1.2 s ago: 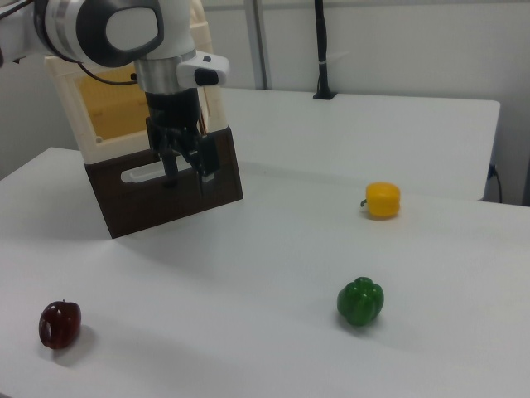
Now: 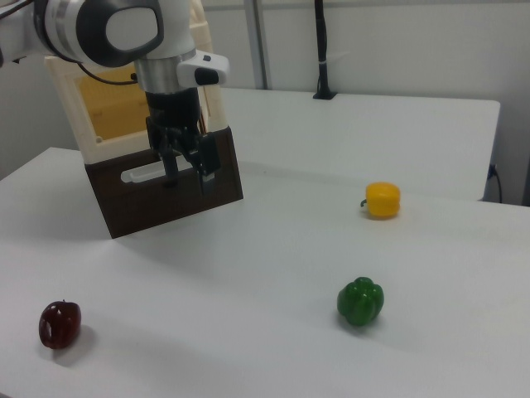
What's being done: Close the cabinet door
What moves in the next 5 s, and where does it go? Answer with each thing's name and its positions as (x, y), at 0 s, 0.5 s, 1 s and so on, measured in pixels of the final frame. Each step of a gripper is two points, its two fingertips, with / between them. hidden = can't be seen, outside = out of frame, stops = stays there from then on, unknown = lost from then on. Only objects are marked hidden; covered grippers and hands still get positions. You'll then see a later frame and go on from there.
cream cabinet door with orange handle: (201, 106) (201, 106) (201, 106) (201, 106) (201, 106) (197, 106) (179, 107) (161, 108) (154, 105) (150, 102) (146, 98)
gripper: (207, 192)/(175, 176) (203, 194)/(179, 184) (196, 193)/(196, 193) (236, 180)/(235, 180) (257, 146)/(256, 146) (240, 127)/(240, 127) (214, 121)/(214, 121) (180, 119)/(180, 120) (157, 119)/(157, 119) (138, 126)/(138, 126) (133, 119)/(133, 119)

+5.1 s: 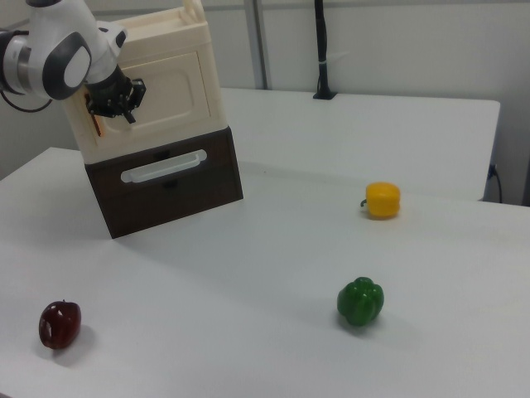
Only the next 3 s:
gripper: (132, 120)/(132, 120) (129, 121)/(129, 121) (130, 125)/(130, 125) (152, 154)/(152, 154) (196, 176)/(195, 175) (220, 190)/(199, 184) (228, 188)/(193, 178)

